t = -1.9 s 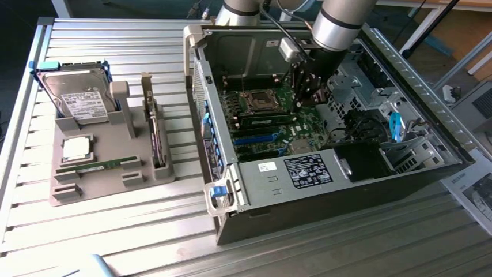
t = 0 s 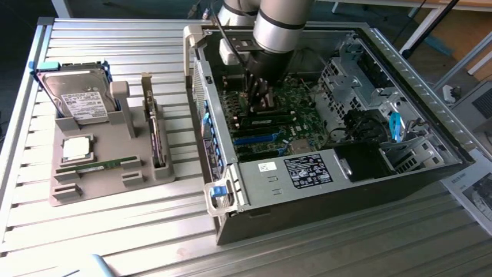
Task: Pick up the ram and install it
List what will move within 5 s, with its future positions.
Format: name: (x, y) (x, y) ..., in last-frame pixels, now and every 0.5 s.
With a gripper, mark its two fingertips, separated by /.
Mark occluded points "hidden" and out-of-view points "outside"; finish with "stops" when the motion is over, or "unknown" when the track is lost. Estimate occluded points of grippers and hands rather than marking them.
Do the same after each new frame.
black robot gripper: (248, 108)/(249, 110) (245, 109)/(246, 112) (243, 111)/(244, 113) (243, 113)/(243, 115) (242, 114)/(243, 116) (241, 114)/(242, 117) (241, 116)/(242, 118) (241, 116)/(242, 119) (243, 111)/(243, 113) (244, 103)/(245, 105) (248, 92)/(249, 95)

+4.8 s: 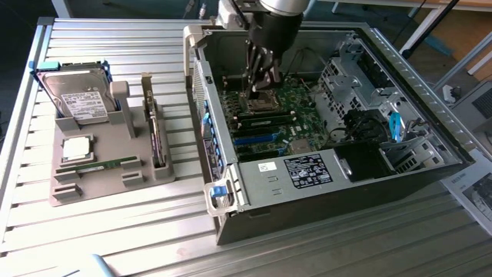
black robot gripper: (247, 96)/(248, 99) (250, 86)/(250, 89) (252, 81)/(253, 84) (254, 80)/(255, 82) (269, 79)/(270, 82) (283, 79)/(284, 81) (295, 78)/(297, 81) (302, 78)/(304, 81) stops

